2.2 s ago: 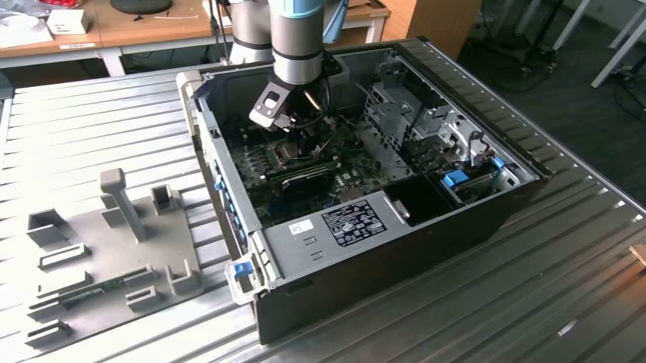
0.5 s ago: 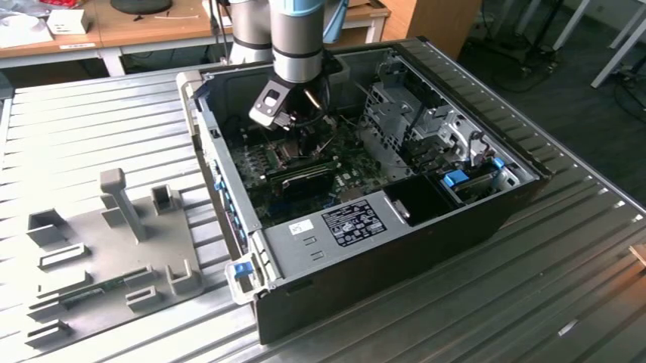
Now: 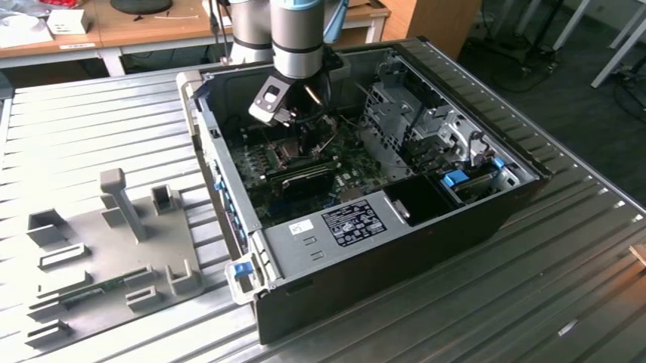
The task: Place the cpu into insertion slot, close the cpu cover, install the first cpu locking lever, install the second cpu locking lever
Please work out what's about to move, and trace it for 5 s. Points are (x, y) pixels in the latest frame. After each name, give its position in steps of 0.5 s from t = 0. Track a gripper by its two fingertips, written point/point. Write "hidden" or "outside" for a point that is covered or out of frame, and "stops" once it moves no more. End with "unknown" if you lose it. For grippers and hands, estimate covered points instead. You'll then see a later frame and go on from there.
gripper: (305, 155)/(294, 136) (305, 152)/(294, 133) (305, 150)/(294, 131) (305, 150)/(294, 131) (305, 149)/(294, 131) (305, 149)/(294, 131) (305, 149)/(294, 131) (303, 147)/(296, 135) (301, 144)/(298, 138) stops

